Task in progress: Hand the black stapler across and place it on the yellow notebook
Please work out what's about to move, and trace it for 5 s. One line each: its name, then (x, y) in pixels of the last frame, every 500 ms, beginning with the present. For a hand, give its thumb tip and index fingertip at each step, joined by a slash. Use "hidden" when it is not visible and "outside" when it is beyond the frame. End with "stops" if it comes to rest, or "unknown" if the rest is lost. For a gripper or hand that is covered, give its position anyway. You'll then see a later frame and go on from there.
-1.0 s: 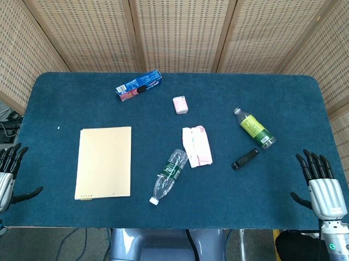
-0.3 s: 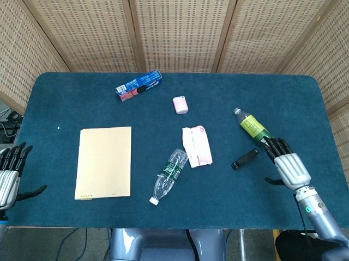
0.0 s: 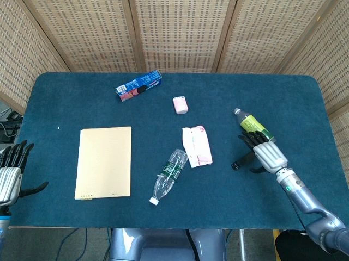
black stapler: (245, 159) (245, 159) (244, 156) (226, 142) (179, 144) (149, 159) (152, 167) (158, 166) stops
left robot hand: (48, 182)/(33, 144) (49, 181)/(34, 142) (49, 181)/(35, 142) (49, 180)/(34, 142) (48, 179)/(34, 141) (48, 178)/(35, 141) (49, 178)/(35, 141) (49, 178)/(36, 141) (52, 181)/(40, 142) (70, 177)/(69, 138) (113, 176)/(133, 151)
right robot hand: (250, 170)/(239, 136) (242, 170)/(231, 151) (244, 165)/(233, 157) (227, 151)/(215, 144) (178, 151)/(168, 146) (145, 169)/(134, 162) (146, 180)/(130, 171) (152, 178)/(129, 167) (158, 157)/(147, 147) (256, 141)/(239, 108) (290, 166)/(292, 129)

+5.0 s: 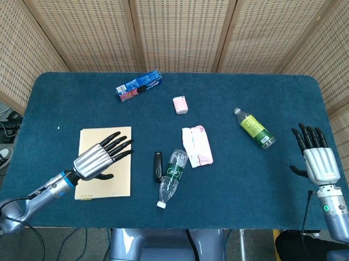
black stapler: (158, 166) (158, 166) (158, 166) (158, 166) (158, 167) (158, 168) (157, 167) (144, 160) (112, 156) (107, 159) (107, 159)
left robot hand: (113, 176)/(133, 151) (137, 170)/(156, 155) (150, 171)/(166, 161) (151, 171)/(166, 160) (154, 172)/(167, 164) (156, 174)/(168, 165) (156, 174)/(167, 167) (142, 167)/(154, 160) (110, 165)/(120, 160) (105, 169)/(117, 160) (101, 171)/(122, 145)
right robot hand: (290, 166)/(292, 129) (298, 179)/(304, 141) (300, 181)/(309, 142) (298, 182)/(306, 143) (298, 181)/(308, 142) (299, 181)/(309, 142) (299, 181)/(309, 142) (296, 181)/(306, 142) (292, 182)/(300, 143) (291, 182)/(298, 143) (293, 182)/(301, 143)

